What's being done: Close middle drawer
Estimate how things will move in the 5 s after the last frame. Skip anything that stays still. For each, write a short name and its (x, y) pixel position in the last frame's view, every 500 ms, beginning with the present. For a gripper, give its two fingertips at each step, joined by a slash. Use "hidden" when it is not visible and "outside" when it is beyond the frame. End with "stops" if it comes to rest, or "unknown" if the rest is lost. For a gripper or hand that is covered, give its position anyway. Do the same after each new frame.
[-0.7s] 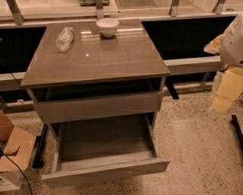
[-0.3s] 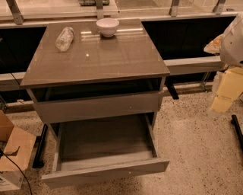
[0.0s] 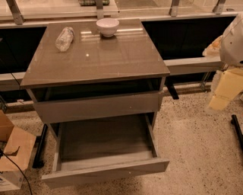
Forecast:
robot gripper: (210, 113)/(206, 108) (190, 110)/(187, 100) (175, 114)/(173, 105) (164, 122)/(162, 115) (155, 130)/(155, 123) (145, 147)/(144, 141) (139, 163)/(138, 157) (139, 163)/(138, 158) (136, 165)/(135, 160) (132, 167)/(131, 163) (131, 171)/(131, 166)

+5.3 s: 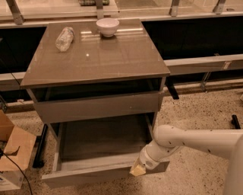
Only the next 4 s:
gray wooden drawer: (105, 149) (105, 146) (105, 143) (104, 141) (104, 140) (104, 136) (104, 133) (103, 129) (103, 126)
robot gripper: (131, 173)/(131, 169) (129, 171)/(129, 167) (127, 168)/(127, 164) (125, 163)/(125, 159) (125, 161)/(125, 158) (123, 159)/(123, 155) (124, 158)/(124, 154) (122, 158)/(124, 149) (119, 160)/(124, 144)

